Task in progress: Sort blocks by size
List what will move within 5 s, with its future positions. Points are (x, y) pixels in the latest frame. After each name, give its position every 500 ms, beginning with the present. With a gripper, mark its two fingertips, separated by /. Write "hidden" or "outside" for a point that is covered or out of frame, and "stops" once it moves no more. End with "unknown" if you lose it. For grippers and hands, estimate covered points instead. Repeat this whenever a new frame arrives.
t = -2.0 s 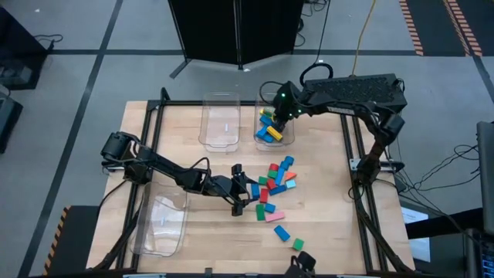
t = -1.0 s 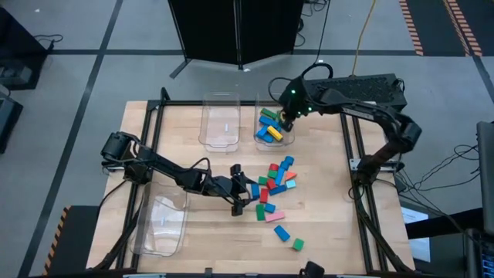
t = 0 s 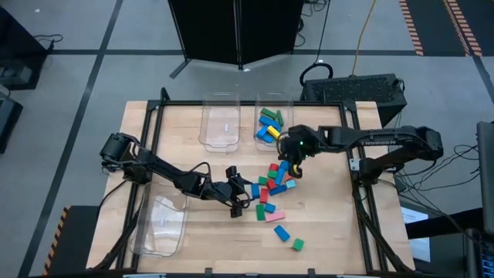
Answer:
long blue block: (279, 176) (279, 177) (279, 181) (279, 186) (279, 186) (279, 187) (278, 188) (278, 188) hidden (274, 171) (271, 141)
robot's left gripper: (252, 184)/(254, 199) (252, 183)/(255, 198) (252, 183)/(255, 198) (252, 183)/(254, 198) (252, 182)/(255, 198) (252, 181)/(255, 196) (252, 179)/(255, 194) (252, 179)/(255, 194) (251, 178)/(254, 193) (252, 171)/(254, 186) (252, 166)/(254, 180)
robot's right gripper: (279, 158)/(279, 158) (278, 172)/(278, 171) (280, 175)/(280, 175) (281, 183)/(281, 182) (283, 187)/(283, 184) (286, 187)/(280, 176) (284, 188)/(278, 179) (281, 188)/(277, 181) (278, 183)/(277, 182) (276, 172)/(276, 170) (274, 144)/(274, 142)

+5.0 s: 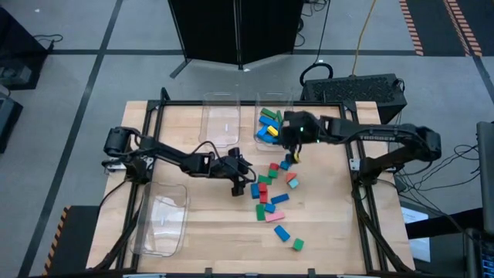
robot's left gripper: (252, 165)/(253, 180) (250, 158)/(251, 172) (250, 155)/(251, 169) (251, 160)/(251, 174) (251, 162)/(251, 176) (254, 168)/(253, 182) (255, 172)/(254, 187) (257, 171)/(257, 187) (258, 168)/(259, 183) (258, 171)/(260, 186) (257, 178)/(259, 193)
robot's right gripper: (273, 142)/(273, 140) (273, 128)/(273, 126) (273, 125)/(273, 124) (272, 130)/(272, 127) (272, 130)/(273, 125) (278, 127)/(278, 125) (276, 147)/(276, 144) (274, 160)/(274, 158) (278, 170)/(278, 167) (279, 177)/(279, 174) (282, 187)/(282, 183)

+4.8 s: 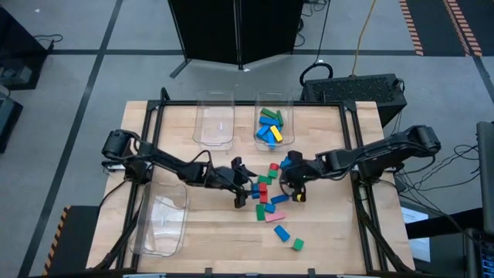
long dark blue block: (279, 198) (279, 198) (279, 198) (279, 199) (277, 195) (275, 191) (272, 169) (269, 135) (268, 122) stops
robot's right gripper: (281, 183)/(281, 180) (281, 195)/(280, 189) (283, 202)/(281, 191) (283, 202)/(281, 194) (281, 201)/(281, 196) (279, 198)/(278, 193) (276, 176)/(275, 171) (271, 141)/(272, 137) (274, 119)/(275, 116) (271, 125)/(272, 122) (269, 126)/(271, 120)

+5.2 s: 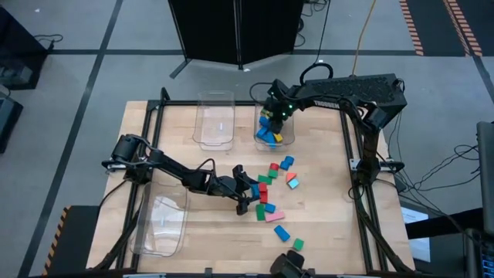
long pink block: (275, 216) (275, 216) (275, 216) (275, 216) (275, 216) (275, 216) (275, 216) (274, 214) (273, 209) (272, 197) (272, 182)
robot's right gripper: (269, 126)/(272, 120) (278, 121)/(280, 117) (288, 145)/(289, 141) (284, 175)/(284, 170) (282, 200)/(282, 195) (280, 217)/(278, 208) (279, 220)/(277, 209) (277, 215)/(276, 210) (277, 214)/(276, 209) (276, 199)/(275, 194) (275, 185)/(275, 180)

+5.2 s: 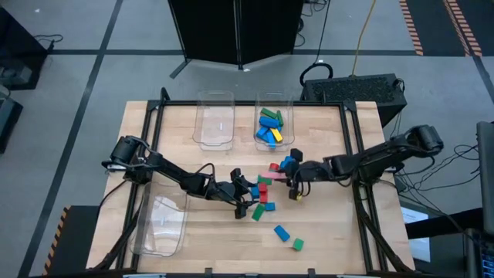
long pink block: (272, 175) (270, 157) (271, 130) (273, 118) (272, 119) (271, 123) (265, 125) stops
robot's right gripper: (275, 178)/(275, 173) (272, 161)/(273, 156) (273, 135)/(274, 130) (276, 118)/(278, 114) (275, 121)/(277, 117) (274, 126)/(276, 122) (271, 125)/(274, 120) (272, 122)/(274, 117) (279, 114)/(280, 112) (291, 122)/(291, 122) (297, 144)/(297, 143)

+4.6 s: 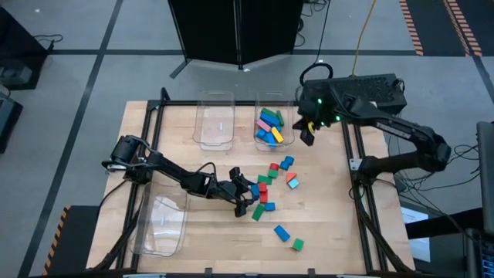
orange triangular block: (290, 177) (290, 177) (290, 177) (290, 177) (290, 177) (290, 177) (290, 177) (290, 177) (290, 175) (284, 174) (260, 171)
small red block: (274, 168) (274, 168) (274, 168) (274, 168) (274, 168) (274, 168) (274, 168) (274, 168) (274, 168) (270, 165) (255, 154)
green cube: (272, 175) (272, 175) (272, 175) (272, 175) (272, 175) (272, 175) (272, 175) (272, 175) (272, 175) (260, 171) (208, 156)
robot's right gripper: (292, 127)/(293, 127) (297, 146)/(297, 146) (296, 167)/(296, 167) (298, 176)/(298, 175) (298, 180)/(298, 180) (296, 177)/(297, 176) (292, 174)/(295, 170) (284, 185)/(293, 170) (285, 182)/(295, 168) (286, 180)/(294, 169) (281, 182)/(284, 176)

